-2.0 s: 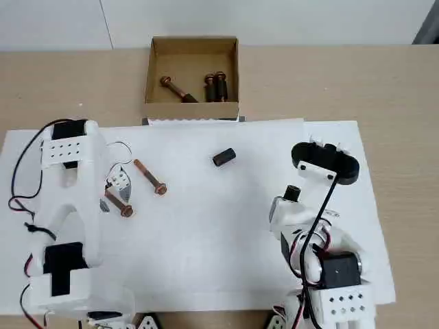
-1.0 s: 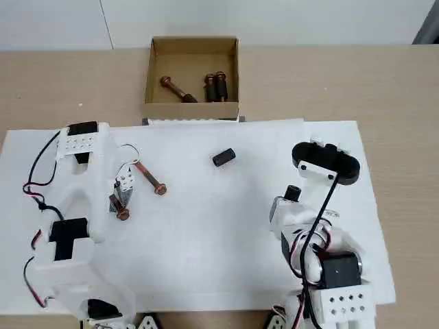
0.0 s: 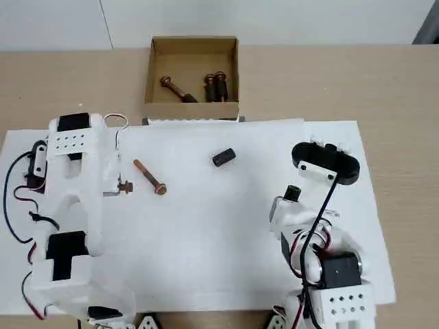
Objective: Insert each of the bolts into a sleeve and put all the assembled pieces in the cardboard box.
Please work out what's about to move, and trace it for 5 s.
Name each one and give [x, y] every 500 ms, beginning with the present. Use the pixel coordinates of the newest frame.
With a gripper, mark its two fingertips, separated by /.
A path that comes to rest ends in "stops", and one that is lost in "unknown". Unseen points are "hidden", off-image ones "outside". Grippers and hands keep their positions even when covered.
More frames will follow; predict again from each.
copper bolt: [113, 187] [112, 192] [112, 192] [112, 192] [112, 192] [112, 192] [112, 192] [113, 193] [114, 194] [118, 188] [132, 158]
left gripper: [118, 194]/[121, 180] [120, 193]/[123, 171] [109, 185]/[129, 171] [104, 174]/[128, 170] [103, 173]/[122, 188] [105, 176]/[114, 197] [108, 185]/[112, 207] [112, 186]/[116, 204] [117, 187]/[120, 201] [124, 181]/[128, 192] [140, 151]/[145, 159]
right gripper: [281, 197]/[297, 202] [281, 197]/[297, 202] [281, 197]/[297, 202] [281, 197]/[297, 202] [281, 198]/[297, 202] [281, 198]/[297, 203] [281, 198]/[297, 203] [281, 199]/[296, 204] [280, 201]/[296, 205] [280, 199]/[296, 204] [280, 189]/[297, 193]

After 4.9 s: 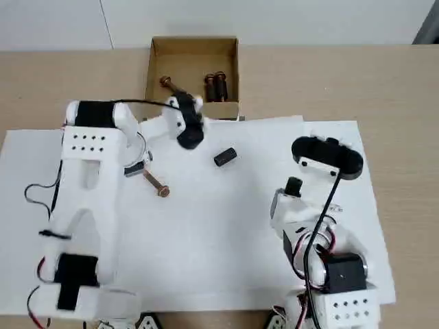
copper bolt: [131, 161] [136, 146] [142, 150] [150, 174] [170, 181] [173, 182] [179, 184] [183, 191] [188, 203] [196, 205] [198, 204]
black sleeve: [293, 188] [280, 183] [264, 178] [229, 183] [199, 202] [196, 203] [197, 201] stops
left gripper: [141, 154]/[145, 162] [138, 138]/[147, 143] [134, 141]/[147, 142] [137, 163]/[149, 159] [152, 170]/[167, 165] [155, 172]/[171, 166] [161, 175]/[178, 169] [169, 182]/[184, 178] [176, 196]/[189, 193] [183, 198]/[195, 201] [183, 196]/[197, 204]
right gripper: [283, 190]/[300, 195] [270, 184]/[287, 186] [255, 178]/[273, 177] [222, 186]/[237, 180] [192, 206]/[206, 196] [190, 207]/[203, 196] [189, 204]/[203, 193] [189, 202]/[202, 191] [188, 205]/[201, 194] [189, 203]/[203, 190] [190, 201]/[203, 188]

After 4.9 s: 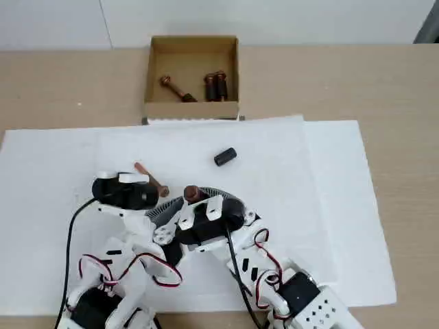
copper bolt: [198, 205] [202, 200] [204, 199] [214, 193] hidden hidden hidden hidden hidden hidden [195, 90]
black sleeve: [195, 199] [199, 196] [201, 195] [212, 188] hidden hidden hidden hidden hidden hidden [193, 88]
left gripper: [184, 197]/[195, 203] [178, 191]/[201, 210] [160, 182]/[192, 190] [146, 178]/[165, 180] [130, 178]/[138, 178] [125, 178]/[131, 178] [126, 180]/[133, 179] stops
right gripper: [189, 202]/[203, 189] [191, 197]/[205, 185] [193, 197]/[207, 185] [204, 191]/[219, 181] [226, 176]/[242, 170] [230, 145]/[246, 142] [220, 107]/[236, 104] [211, 69]/[226, 66] [196, 74]/[209, 67] [195, 78]/[207, 71] [194, 78]/[216, 56]

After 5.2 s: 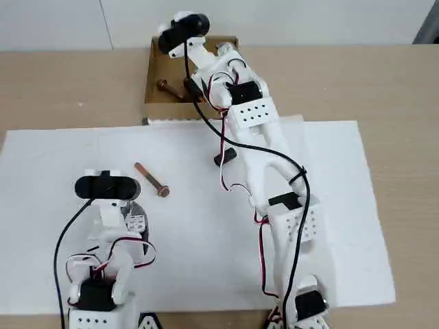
right gripper: [193, 78]/[219, 51] [199, 71]/[222, 49] [209, 66]/[228, 54] [237, 73]/[252, 69] [248, 126]/[261, 123] [244, 137]/[258, 134] [239, 149]/[254, 144] [232, 158]/[248, 151] [219, 156]/[237, 147] [216, 151]/[235, 142] [213, 153]/[234, 145]

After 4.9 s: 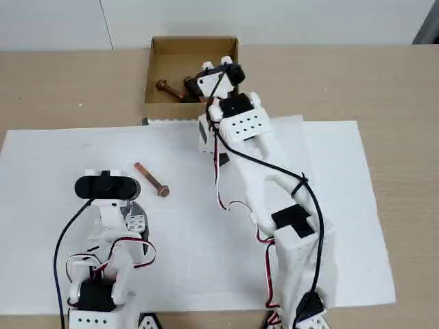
black sleeve: [225, 157] [225, 157] [225, 157] [227, 152] [228, 149] [228, 149] [228, 149] [228, 149] [228, 149] [222, 151] [217, 154]
right gripper: [213, 153]/[234, 144] [211, 153]/[233, 147] [211, 155]/[234, 151] [215, 157]/[236, 153] [216, 148]/[237, 146] [218, 139]/[240, 138] [219, 140]/[240, 140] [220, 148]/[241, 147] [219, 139]/[240, 139] [220, 143]/[240, 142] [222, 145]/[240, 144]

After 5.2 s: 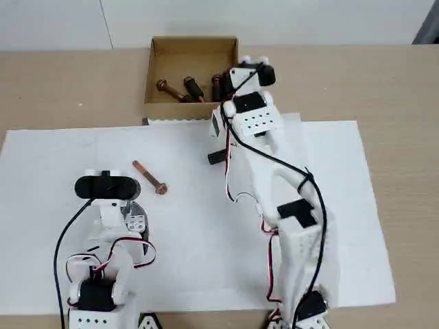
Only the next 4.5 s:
black sleeve: [219, 157] [219, 158] [219, 158] [219, 158] [219, 158] [219, 158] [217, 160] [221, 161] [239, 167] [271, 182]
right gripper: [223, 142]/[242, 142] [226, 138]/[246, 140] [217, 143]/[239, 150] [212, 148]/[233, 155] [209, 150]/[230, 157] [209, 154]/[229, 160] [210, 156]/[226, 163] [214, 157]/[229, 162] [231, 164]/[247, 168] [262, 181]/[280, 183]

